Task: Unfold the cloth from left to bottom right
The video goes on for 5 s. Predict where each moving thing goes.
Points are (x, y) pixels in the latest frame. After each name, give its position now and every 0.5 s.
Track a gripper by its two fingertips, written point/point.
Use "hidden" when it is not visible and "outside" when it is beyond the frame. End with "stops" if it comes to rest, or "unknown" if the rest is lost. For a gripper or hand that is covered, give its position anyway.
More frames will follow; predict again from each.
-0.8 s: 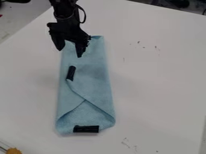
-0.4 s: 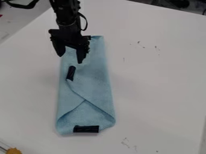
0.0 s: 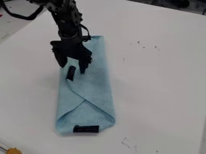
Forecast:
blue cloth with black taped corners: (85, 87) (85, 87) (85, 87) (86, 87) (86, 87) (86, 87) (86, 87) (88, 86) (91, 84) (93, 84) (95, 84)
black robot gripper: (62, 67)/(82, 73) (64, 70)/(80, 75) (66, 73)/(77, 76) (70, 74)/(74, 76) (67, 73)/(77, 76) (63, 74)/(82, 78) (67, 76)/(75, 78) (85, 69)/(92, 71) (104, 63)/(108, 64) (118, 64)/(121, 65) (129, 71)/(133, 73)

